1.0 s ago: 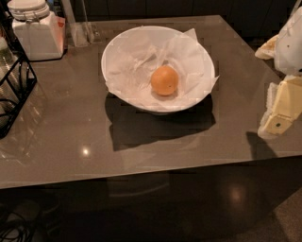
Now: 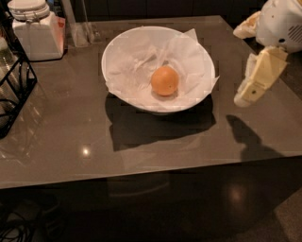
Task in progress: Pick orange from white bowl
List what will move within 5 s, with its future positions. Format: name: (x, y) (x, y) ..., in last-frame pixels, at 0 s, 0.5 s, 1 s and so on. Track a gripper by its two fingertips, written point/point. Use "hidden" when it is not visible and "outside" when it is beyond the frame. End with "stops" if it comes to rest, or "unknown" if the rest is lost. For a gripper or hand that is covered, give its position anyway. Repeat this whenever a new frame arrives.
robot gripper: (239, 103)/(235, 33) (227, 87)/(224, 21) (216, 80)/(214, 21) (206, 78)/(206, 28) (195, 76)/(197, 35) (183, 86)/(183, 46) (173, 92)/(170, 55) (166, 96)/(162, 61) (164, 97)/(162, 65) (161, 98)/(162, 68) (159, 98)/(162, 71)

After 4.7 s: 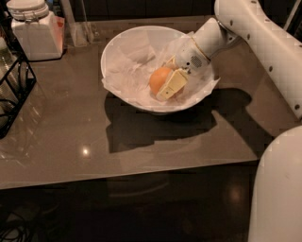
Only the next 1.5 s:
orange: (163, 82) (164, 83) (169, 80) (187, 65)
robot gripper: (159, 98)/(161, 70) (159, 97)/(162, 72) (165, 95)/(168, 69) (181, 82)/(185, 54)

